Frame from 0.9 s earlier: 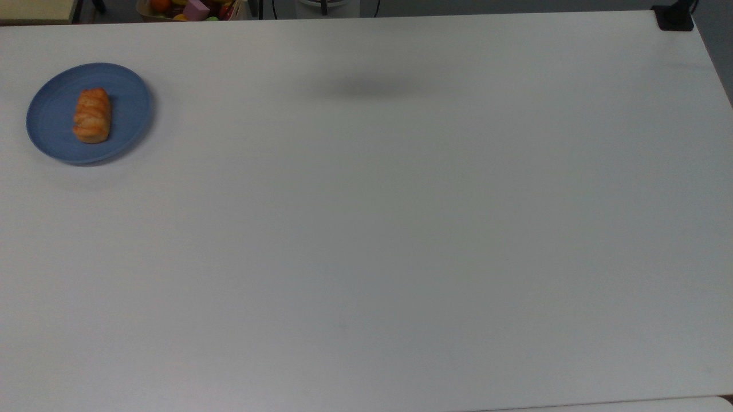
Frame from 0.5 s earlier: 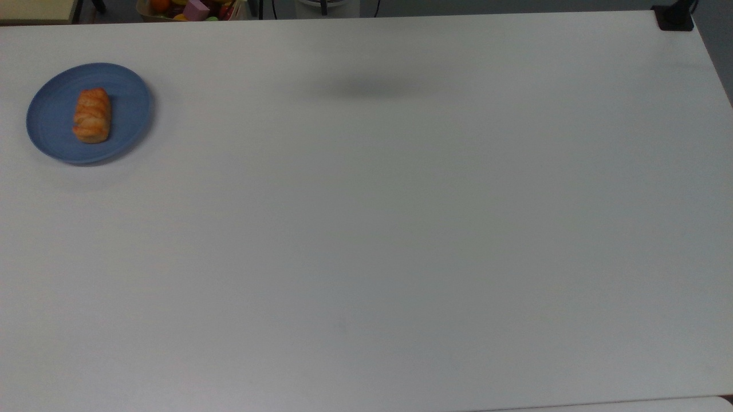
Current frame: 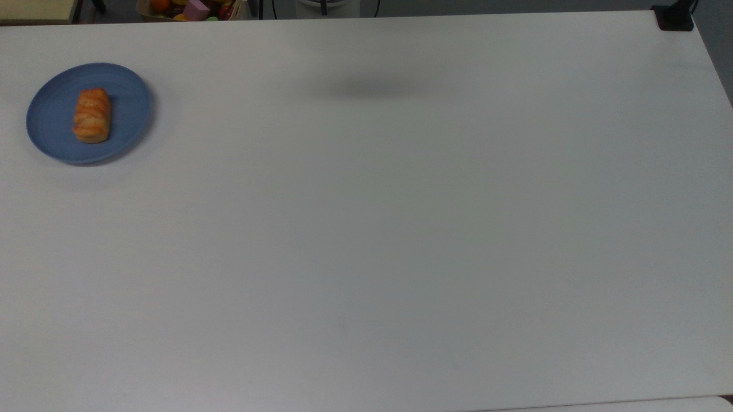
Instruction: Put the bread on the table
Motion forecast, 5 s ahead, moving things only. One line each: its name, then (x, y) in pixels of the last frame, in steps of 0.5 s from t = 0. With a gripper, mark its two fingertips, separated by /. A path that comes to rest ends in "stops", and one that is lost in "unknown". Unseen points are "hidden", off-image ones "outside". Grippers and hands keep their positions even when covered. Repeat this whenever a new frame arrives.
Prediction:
golden bread roll: (93, 114) (93, 114) (93, 114) (93, 114) (93, 114) (93, 114) (93, 114) (93, 114) (88, 108) (89, 65) (161, 29)
gripper: (256, 10)/(320, 8) (260, 14)/(323, 12) (255, 16)/(317, 14) (164, 13)/(228, 11) (75, 35)/(134, 35) (57, 80)/(110, 79) (64, 108)/(114, 107) (76, 117)/(114, 115) (75, 111)/(94, 110) (76, 65)/(97, 63) (149, 25)/(170, 21)

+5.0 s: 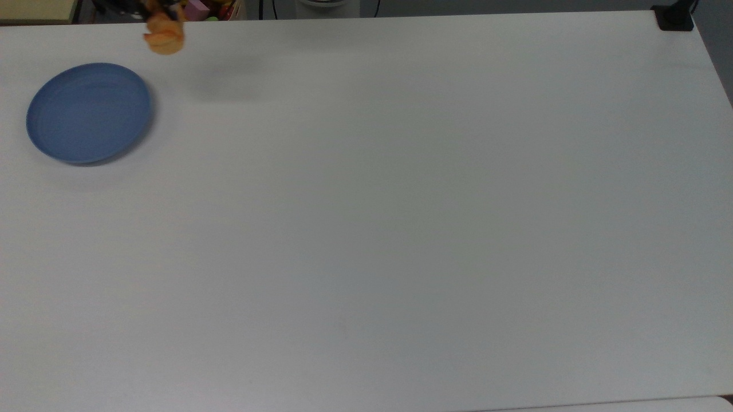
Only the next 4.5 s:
golden bread roll: (165, 27) (258, 40) (281, 60) (276, 86) (278, 97) stops
gripper: (155, 25)/(175, 20) (247, 38)/(266, 32) (270, 58)/(287, 53) (266, 90)/(283, 86) (267, 101)/(289, 97) (251, 86)/(299, 85) (239, 40)/(295, 46) outside/(329, 8) (297, 1)/(359, 8) (275, 21)/(340, 16)

